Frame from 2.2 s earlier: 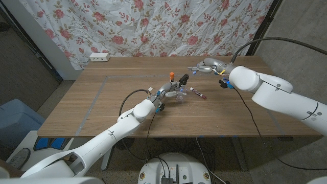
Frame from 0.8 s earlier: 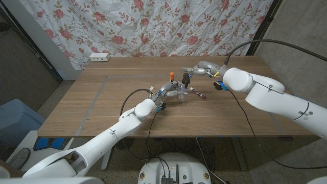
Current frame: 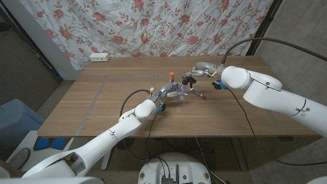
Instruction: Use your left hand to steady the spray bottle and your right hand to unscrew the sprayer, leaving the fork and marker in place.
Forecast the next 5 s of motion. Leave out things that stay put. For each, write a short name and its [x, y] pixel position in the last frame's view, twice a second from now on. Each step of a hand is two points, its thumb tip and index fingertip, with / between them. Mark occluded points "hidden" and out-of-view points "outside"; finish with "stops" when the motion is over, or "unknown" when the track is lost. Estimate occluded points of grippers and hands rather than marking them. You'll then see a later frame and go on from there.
right robot hand: [181, 76]/[188, 77] [184, 79]/[188, 76] [189, 82]/[188, 76] [192, 81]/[187, 76] [192, 80]/[186, 77] [193, 79]/[186, 77] [193, 78]/[186, 77] [193, 77]/[186, 76] [193, 76]/[187, 73] [195, 75]/[189, 70] [194, 77]/[190, 70]

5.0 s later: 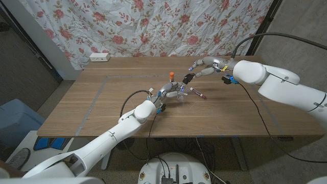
right robot hand: [194, 77]/[190, 70] [193, 79]/[188, 69] [192, 81]/[186, 70] [190, 82]/[185, 71] [189, 83]/[184, 72] [189, 83]/[183, 74] [190, 83]/[183, 75] [191, 83]/[185, 74] [191, 83]/[186, 74] [190, 84]/[186, 75] [189, 84]/[186, 74]

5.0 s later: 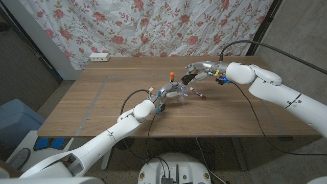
black trigger sprayer with dip tube: [188, 80] [188, 80] [188, 80] [189, 78] [190, 76] [191, 72] [192, 69] [192, 67] [193, 64] [195, 61] [197, 57]
right robot hand: [189, 84]/[186, 74] [189, 84]/[186, 74] [189, 83]/[187, 73] [189, 82]/[188, 72] [190, 80]/[189, 70] [192, 76]/[190, 66] [193, 73]/[192, 63] [194, 70]/[193, 59] [194, 67]/[194, 56] [195, 65]/[195, 53] [197, 61]/[197, 49]

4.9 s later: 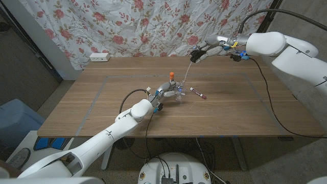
clear plastic bottle: [179, 93] [176, 92] [174, 92] [171, 92] [168, 93] [166, 94] stops
black trigger sprayer with dip tube: [196, 57] [199, 54] [202, 55] [204, 57] [206, 59] [207, 61] [209, 63] [209, 64] [210, 64] stops
left robot hand: [184, 94]/[183, 86] [181, 94]/[179, 85] [179, 94]/[176, 86] [176, 94]/[173, 86] [173, 94]/[170, 87] [171, 95]/[168, 88] [171, 97]/[168, 89] [171, 98]/[168, 89] [171, 98]/[168, 89] [170, 98]/[167, 89] [170, 98]/[167, 86]
right robot hand: [197, 62]/[196, 50] [199, 58]/[199, 46] [202, 60]/[202, 48] [204, 62]/[204, 51] [206, 64]/[207, 53] [208, 66]/[209, 55] [208, 67]/[210, 57] [209, 68]/[210, 57] [210, 68]/[211, 58] stops

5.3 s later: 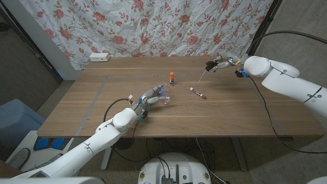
black trigger sprayer with dip tube: [211, 66] [211, 68] [212, 69] [212, 70] [212, 72] [212, 75] [212, 77] [211, 80] [211, 83] [210, 85] [210, 87]
left robot hand: [170, 98]/[166, 85] [169, 95]/[163, 82] [165, 91]/[159, 79] [161, 88]/[155, 77] [156, 84]/[150, 74] [151, 80]/[146, 72] [147, 78]/[142, 71] [144, 78]/[139, 71] [142, 78]/[137, 73] [141, 79]/[136, 75] [139, 81]/[135, 77]
right robot hand: [210, 71]/[212, 61] [211, 72]/[212, 62] [211, 73]/[213, 64] [211, 74]/[213, 66] [211, 76]/[213, 68] [211, 78]/[214, 71] [211, 81]/[214, 74] [210, 84]/[213, 77] [209, 85]/[212, 78] [207, 85]/[211, 78] [205, 86]/[210, 79]

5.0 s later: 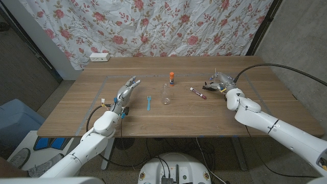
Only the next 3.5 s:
left robot hand: [139, 81]/[135, 77] [139, 80]/[135, 76] [139, 80]/[135, 75] [138, 79]/[134, 74] [137, 77]/[133, 73] [135, 74]/[133, 71] [134, 72]/[132, 69] [134, 70]/[132, 67]
right robot hand: [205, 86]/[210, 79] [205, 84]/[213, 76] [205, 82]/[216, 74] [207, 78]/[217, 71] [211, 72]/[219, 68] [216, 66]/[220, 67] [220, 61]/[220, 66] [223, 59]/[220, 65]

